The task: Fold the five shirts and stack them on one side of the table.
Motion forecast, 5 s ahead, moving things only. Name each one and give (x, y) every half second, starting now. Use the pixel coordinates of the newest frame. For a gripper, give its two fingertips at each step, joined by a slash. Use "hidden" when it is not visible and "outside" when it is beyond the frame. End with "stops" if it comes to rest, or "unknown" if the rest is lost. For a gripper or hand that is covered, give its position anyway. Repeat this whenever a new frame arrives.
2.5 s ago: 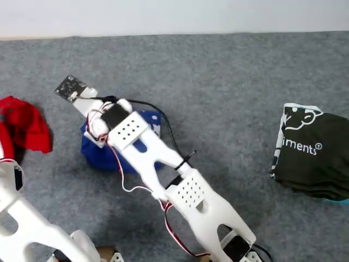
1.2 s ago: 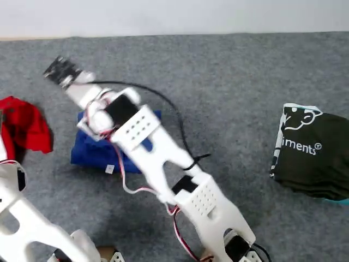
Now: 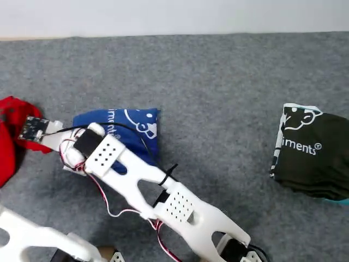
left gripper: outside outside outside outside (86, 170)/(80, 169) (82, 171)/(76, 169) (79, 172)/(73, 169) (79, 159)/(74, 156) (71, 157)/(64, 154) (40, 167)/(31, 164) (21, 177)/(14, 176)
right gripper: (82, 164)/(87, 158) (86, 155)/(92, 149) (108, 147)/(115, 141) (144, 139)/(150, 135) (179, 132)/(186, 129) (179, 132)/(186, 129) (179, 133)/(186, 130) (172, 136)/(179, 133) (170, 136)/(177, 134) (158, 158)/(165, 155) (141, 181)/(148, 178)

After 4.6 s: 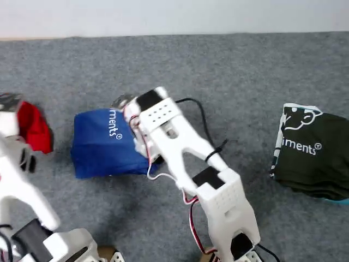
blue printed shirt: (116, 142) (113, 146) (114, 146) (116, 145) (119, 145) (119, 145) (119, 145) (118, 144) (128, 141) (155, 134) (182, 126)
left gripper: (32, 169)/(23, 167) (19, 179)/(12, 178) (18, 179)/(11, 178) (18, 179)/(11, 178) (19, 180)/(12, 179) (13, 182)/(7, 180) stops
right gripper: (155, 163)/(161, 160) (138, 186)/(145, 183) (141, 161)/(148, 158) (147, 138)/(153, 134) (153, 116)/(160, 113) (143, 133)/(153, 129) (126, 144)/(148, 140) (122, 148)/(146, 145) (137, 142)/(157, 139) (170, 126)/(183, 122) (202, 110)/(209, 106)

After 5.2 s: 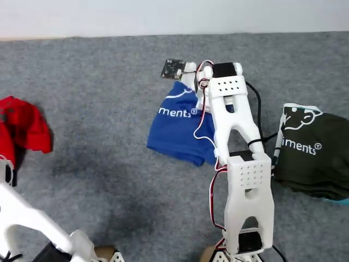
right gripper: (213, 105)/(218, 100) (209, 99)/(222, 92) (214, 111)/(225, 108) (198, 150)/(206, 148) (197, 142)/(205, 140) (214, 114)/(223, 113) (224, 113)/(238, 112) (211, 116)/(238, 116) (205, 114)/(229, 120) (208, 114)/(222, 118) (211, 116)/(219, 117)

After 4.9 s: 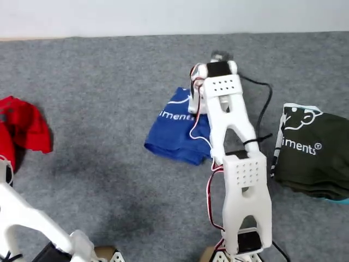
blue printed shirt: (188, 126) (228, 125) (267, 124) (295, 127) (305, 136) (313, 142) (316, 142) (317, 143) stops
left gripper: (10, 183)/(7, 181) (13, 182)/(9, 181) (16, 181)/(12, 180) (18, 181)/(14, 180) (18, 181)/(14, 180) (18, 181)/(14, 180) (18, 181)/(14, 180) (19, 181)/(14, 180) (20, 182)/(15, 181) (20, 182)/(15, 181) (19, 179)/(12, 177)
right gripper: (206, 116)/(214, 117) (243, 117)/(250, 119) (280, 119)/(287, 121) (309, 123)/(315, 125) (324, 130)/(331, 132) (335, 135)/(342, 138) (339, 135)/(346, 139) (341, 145)/(348, 148) (343, 157)/(348, 161) (344, 142)/(348, 146) (325, 133)/(331, 137)

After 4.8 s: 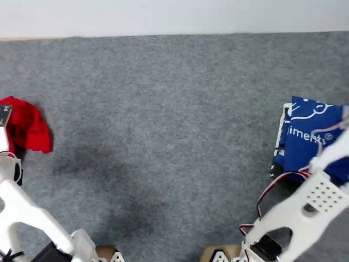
red shirt: (19, 135) (19, 135) (19, 135) (18, 135) (25, 120) (63, 114) (114, 146) (108, 155) (101, 164) (98, 168) (98, 168)
left gripper: (20, 182)/(15, 181) (16, 174)/(8, 171) (18, 165)/(3, 160) (18, 149)/(2, 147) (16, 112)/(11, 114) (44, 78)/(38, 79) (68, 85)/(61, 85) (51, 102)/(43, 99) (34, 118)/(25, 113) (13, 132)/(5, 127) (9, 136)/(1, 131)
right gripper: (344, 130)/(348, 134) (297, 139)/(304, 142) (265, 152)/(273, 154) (259, 163)/(267, 165) (259, 165)/(267, 167) (259, 171)/(268, 172) (252, 173)/(261, 174) (219, 169)/(231, 166) (186, 165)/(201, 159) (141, 181)/(158, 177) (122, 191)/(132, 188)

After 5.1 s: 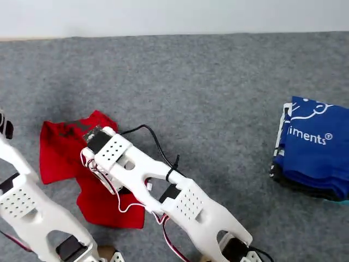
red shirt: (98, 168) (104, 157) (121, 134) (141, 116) (141, 118) (141, 118) (141, 117) (140, 115) (139, 112) (128, 116) (118, 120)
left gripper: (9, 136)/(1, 131) (7, 135)/(1, 131) (5, 133)/(0, 129) (8, 122)/(1, 120) (56, 127)/(46, 124) (95, 147)/(85, 142) (134, 166)/(123, 159) (111, 143)/(103, 138) (87, 119)/(82, 117) (60, 126)/(55, 125) (33, 134)/(29, 132)
right gripper: (120, 192)/(128, 189) (140, 164)/(146, 161) (172, 105)/(177, 102) (188, 77)/(194, 74) (194, 85)/(200, 82) (202, 94)/(212, 90) (210, 103)/(224, 98) (210, 103)/(224, 98) (210, 103)/(224, 98) (186, 118)/(202, 111) (161, 133)/(181, 124)

